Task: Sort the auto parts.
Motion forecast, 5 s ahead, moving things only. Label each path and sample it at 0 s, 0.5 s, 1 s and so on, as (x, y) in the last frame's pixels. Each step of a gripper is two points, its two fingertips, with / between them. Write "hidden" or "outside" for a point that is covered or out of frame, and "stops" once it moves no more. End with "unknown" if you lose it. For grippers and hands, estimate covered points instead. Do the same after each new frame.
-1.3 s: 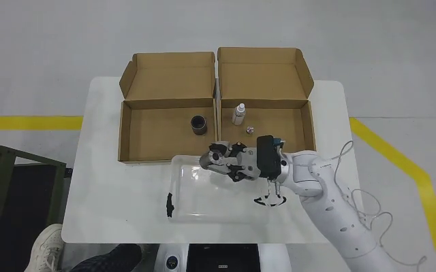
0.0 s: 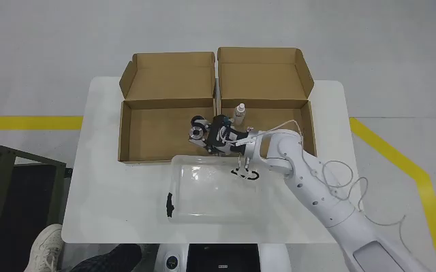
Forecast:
silver metal bushing: (196, 133) hidden hidden hidden hidden hidden hidden (197, 142) stops
robot's right gripper: (189, 139)/(193, 126) (188, 141)/(191, 129) (189, 146)/(191, 134) (189, 147)/(191, 136) (191, 145)/(193, 134) (192, 149)/(195, 132) (184, 151)/(187, 131) (193, 151)/(200, 123) (235, 150)/(263, 108) (275, 152)/(314, 120) (298, 160)/(342, 136)

